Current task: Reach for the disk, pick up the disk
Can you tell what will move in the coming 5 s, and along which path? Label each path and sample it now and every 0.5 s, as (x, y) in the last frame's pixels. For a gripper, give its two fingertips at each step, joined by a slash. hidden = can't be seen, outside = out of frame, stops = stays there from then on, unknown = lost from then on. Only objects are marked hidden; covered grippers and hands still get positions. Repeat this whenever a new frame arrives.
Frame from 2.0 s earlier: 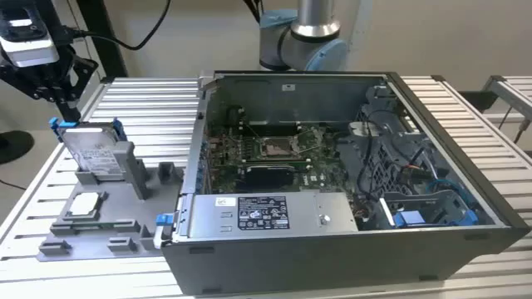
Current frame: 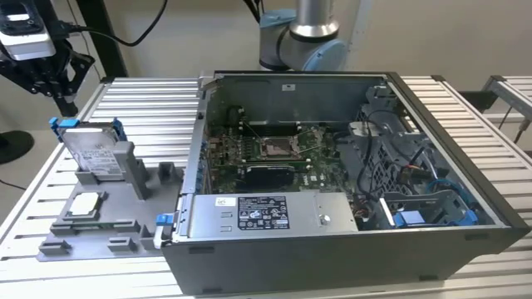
gripper: (73, 116)/(73, 116) (66, 112)/(66, 112) (67, 108)/(67, 108) stops

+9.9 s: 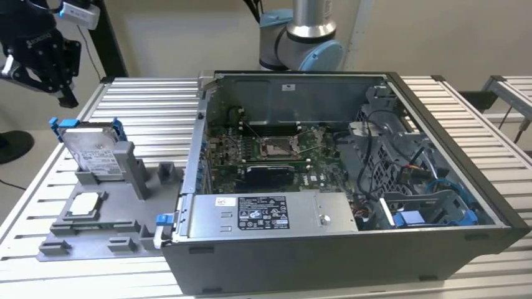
gripper: (72, 107)/(72, 107) (72, 108)/(72, 108) (72, 110)/(72, 110) (68, 112)/(68, 112) (65, 116)/(65, 116) (65, 116)/(65, 116) (75, 95)/(47, 127) (75, 95)/(47, 127) (75, 95)/(47, 127) (75, 95)/(47, 127) (77, 99)/(50, 131)

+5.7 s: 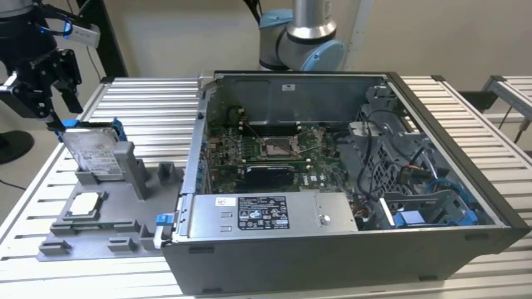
gripper: (80, 103)/(52, 135) (81, 105)/(54, 137) (82, 107)/(55, 139) (82, 108)/(56, 141) (83, 109)/(57, 142) (84, 111)/(58, 143) (84, 112)/(59, 144) (85, 114)/(60, 146) (86, 116)/(62, 148) (88, 120)/(64, 152) (90, 122)/(67, 155)

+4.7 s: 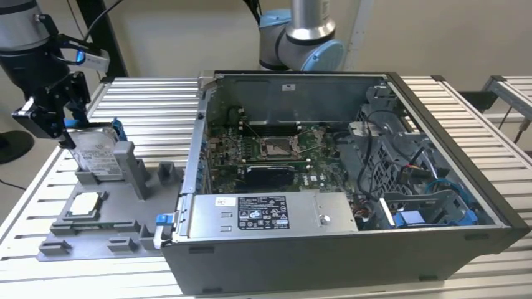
gripper: (89, 121)/(65, 153) (91, 124)/(68, 156) (93, 126)/(72, 158) (95, 126)/(74, 158) (95, 127)/(76, 159) (96, 128)/(76, 160) (90, 146)/(88, 149) stops

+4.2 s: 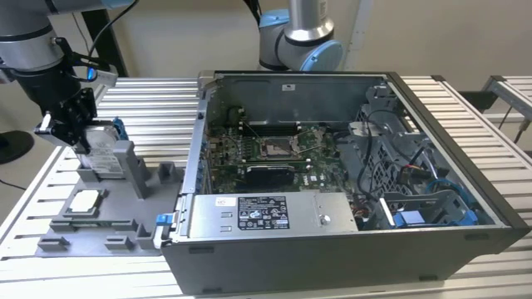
hard disk in blue caddy: (96, 147) (96, 146) (96, 146) (96, 145) (95, 143) (93, 141) (92, 139) (91, 137) (90, 135) (89, 132) (88, 129)
gripper: (89, 148)/(89, 148) (89, 148)/(89, 148) (89, 148)/(89, 148) (89, 147)/(89, 147) (87, 144)/(87, 144) (85, 141)/(85, 141) (84, 139)/(84, 139) (83, 138)/(83, 138) (81, 134)/(81, 134) (79, 130)/(79, 130) (77, 127)/(77, 127)

